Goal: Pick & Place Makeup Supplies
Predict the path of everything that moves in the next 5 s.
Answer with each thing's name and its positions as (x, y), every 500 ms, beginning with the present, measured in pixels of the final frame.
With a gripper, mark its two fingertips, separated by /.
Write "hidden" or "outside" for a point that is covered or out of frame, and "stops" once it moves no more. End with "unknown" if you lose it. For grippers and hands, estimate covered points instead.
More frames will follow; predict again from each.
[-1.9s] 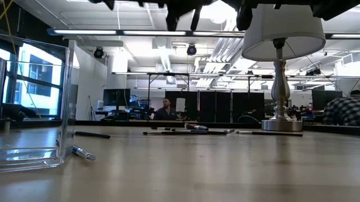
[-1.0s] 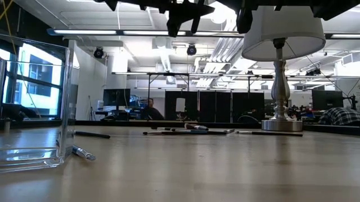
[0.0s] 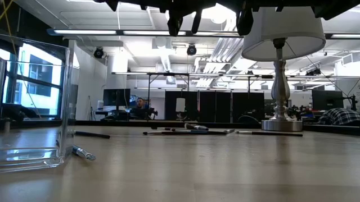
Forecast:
robot's left gripper: outside (215, 2)/outside (203, 3)/outside outside outside outside outside outside outside outside outside
robot's right gripper: outside outside outside/(217, 3) (233, 29)/(233, 36) (235, 31)/(234, 38) (229, 17)/(229, 25) (226, 14)/(226, 23) (225, 15)/(226, 25) (225, 14)/(226, 23) (224, 15)/(226, 24) (225, 19)/(227, 28)

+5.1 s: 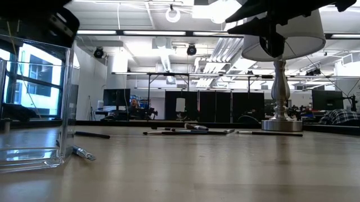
robot's left gripper: outside (149, 10)/(149, 10) (176, 47)/(176, 47) (168, 75)/(168, 75) (156, 91)/(156, 91) (155, 93)/(155, 93) (155, 93)/(155, 93) (155, 93)/(155, 93) (155, 92)/(155, 91) (156, 113)/(156, 112) (170, 123)/(170, 123)
robot's right gripper: (226, 22)/(228, 30) (227, 24)/(228, 31) (243, 71)/(245, 74) (247, 97)/(249, 99) (215, 113)/(217, 113) (212, 117)/(213, 117) (211, 122)/(212, 121) (215, 140)/(215, 139) stops

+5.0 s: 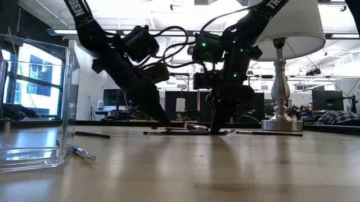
black makeup brush with long silver ferrule: (196, 132) (196, 132) (196, 132) (196, 132) (195, 128) (194, 126) (196, 128) (196, 128) (196, 128) (206, 128) (218, 103)
slim black eyeshadow brush: (175, 133) (175, 133) (175, 133) (168, 135) (164, 137) stops
robot's left gripper: (170, 123)/(170, 123) (175, 127)/(175, 127) (171, 129)/(171, 130) (169, 134)/(169, 135) (163, 138)/(163, 138) (166, 136)/(166, 136) (169, 134)/(169, 134) (168, 134)/(168, 134) (170, 133)/(170, 133) (169, 118)/(170, 116) (157, 84)/(161, 81)
robot's right gripper: (214, 140)/(214, 140) (214, 140)/(214, 140) (214, 140)/(213, 140) (213, 140)/(213, 140) (210, 122)/(209, 122) (207, 111)/(207, 112) (208, 125)/(204, 122) (211, 136)/(210, 135) (211, 136)/(211, 136) (224, 131)/(224, 131) (238, 107)/(237, 107)

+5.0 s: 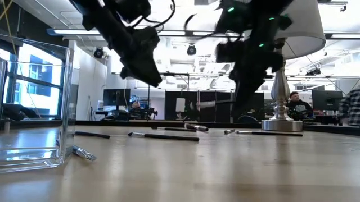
black makeup brush with long silver ferrule: (218, 103) (239, 30) hidden hidden hidden hidden hidden hidden (210, 4) (190, 14) (143, 10)
robot's left gripper: (157, 84)/(161, 81) (185, 40)/(188, 32) outside outside outside outside outside outside (218, 6)/(219, 5) (200, 5)/(200, 3) outside
robot's right gripper: (238, 107)/(237, 107) (231, 27)/(231, 28) outside (214, 1)/(214, 3) (214, 2)/(214, 3) (214, 1)/(214, 3) (214, 0)/(214, 2) (214, 4)/(213, 8) (215, 20)/(214, 27) (250, 62)/(250, 69) (278, 85)/(278, 85)

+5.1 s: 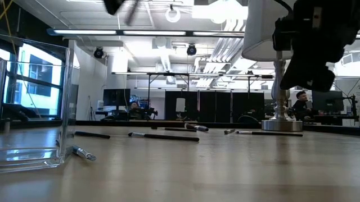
black makeup brush with long silver ferrule: (133, 8) (51, 14) (28, 39) (38, 55) stops
clear acrylic brush holder: (37, 104) (37, 104) (31, 104) stops
robot's left gripper: outside outside (71, 21)/(65, 13) (75, 26)/(60, 5) (114, 10)/outside (128, 63)/(131, 57) (134, 75)/(134, 75) (117, 93)/(117, 93) (106, 110)/(106, 110) (111, 104)/(111, 104) (109, 103)/(109, 103)
robot's right gripper: (284, 86)/(284, 86) (284, 89)/(284, 89) (275, 87)/(275, 87) (272, 87)/(272, 87) (262, 87)/(262, 87) (230, 80)/(230, 81) (216, 92)/(217, 93) (195, 84)/(197, 86) (184, 100)/(188, 100) (192, 112)/(202, 112) (197, 133)/(205, 132)

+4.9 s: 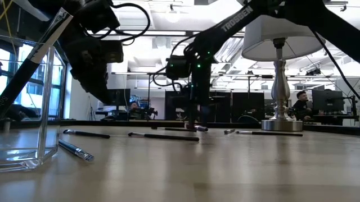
thick black powder brush: (196, 127) (192, 128) (196, 112) (208, 83) (219, 52) (212, 30) (169, 18) (100, 12) (36, 49) (19, 104) (19, 104)
robot's left gripper: (109, 103)/(109, 103) (107, 104)/(107, 104) (119, 96)/(119, 96) (131, 86)/(131, 86) (152, 63)/(152, 63) (150, 64)/(150, 64) (128, 82)/(128, 82) (111, 89)/(111, 89) (110, 89)/(110, 89) (110, 89)/(110, 89) (123, 79)/(123, 79)
robot's right gripper: (195, 129)/(205, 128) (199, 136)/(200, 136) (200, 112)/(201, 112) (221, 97)/(222, 97) (226, 35)/(226, 38) (209, 17)/(208, 20) outside outside outside outside (143, 26)/(143, 27)

